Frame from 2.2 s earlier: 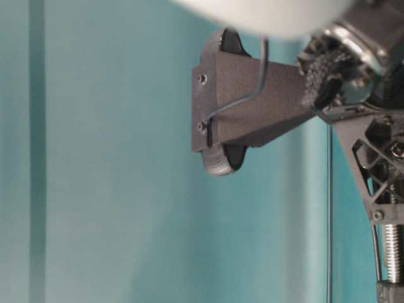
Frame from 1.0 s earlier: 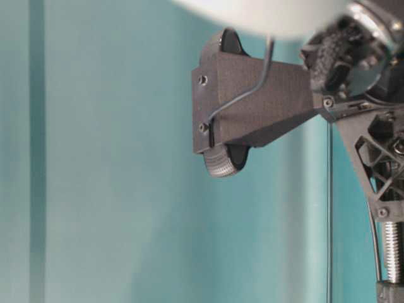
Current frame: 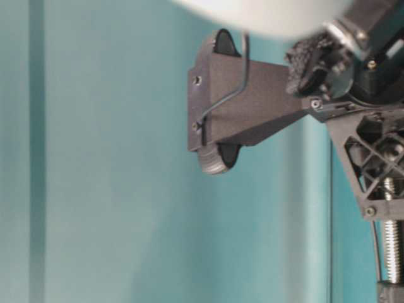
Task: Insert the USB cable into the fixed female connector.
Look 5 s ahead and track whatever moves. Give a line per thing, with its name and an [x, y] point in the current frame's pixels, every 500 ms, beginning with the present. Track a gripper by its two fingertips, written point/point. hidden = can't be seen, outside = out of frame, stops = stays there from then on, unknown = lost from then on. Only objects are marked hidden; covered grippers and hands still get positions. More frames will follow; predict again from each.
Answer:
right gripper: [401, 123]/[401, 134] [401, 122]/[401, 135] [401, 116]/[401, 142] [400, 101]/[400, 155] outside outside outside outside outside outside outside

